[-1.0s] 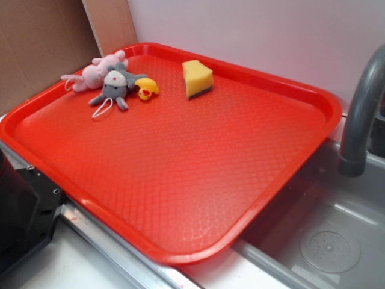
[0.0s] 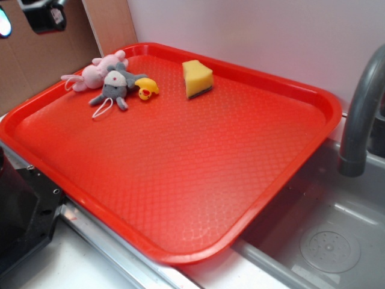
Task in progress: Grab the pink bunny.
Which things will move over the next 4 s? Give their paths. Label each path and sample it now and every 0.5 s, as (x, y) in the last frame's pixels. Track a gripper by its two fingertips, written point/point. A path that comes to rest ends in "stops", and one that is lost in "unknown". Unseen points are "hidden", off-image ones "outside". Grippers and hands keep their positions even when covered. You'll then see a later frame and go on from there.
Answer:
pink plush bunny: (99, 71) (99, 71) (99, 71) (99, 71) (101, 71) (102, 71) (89, 65) (67, 49) (74, 35)
gray plush bunny: (117, 85) (117, 85) (117, 85) (117, 84) (116, 83) (115, 82) (113, 90) (110, 102) (110, 102)
yellow rubber duck: (147, 88) (147, 88) (147, 88) (147, 88) (147, 88) (147, 88) (149, 90) (153, 93) (153, 93)
robot's right gripper: (11, 36)/(56, 30) (11, 39)/(57, 33) (46, 62)/(88, 54) (58, 67)/(96, 60) (64, 68)/(100, 63) (87, 74)/(113, 73) (84, 84)/(103, 81) (52, 55)/(72, 53) (87, 24)/(107, 27)

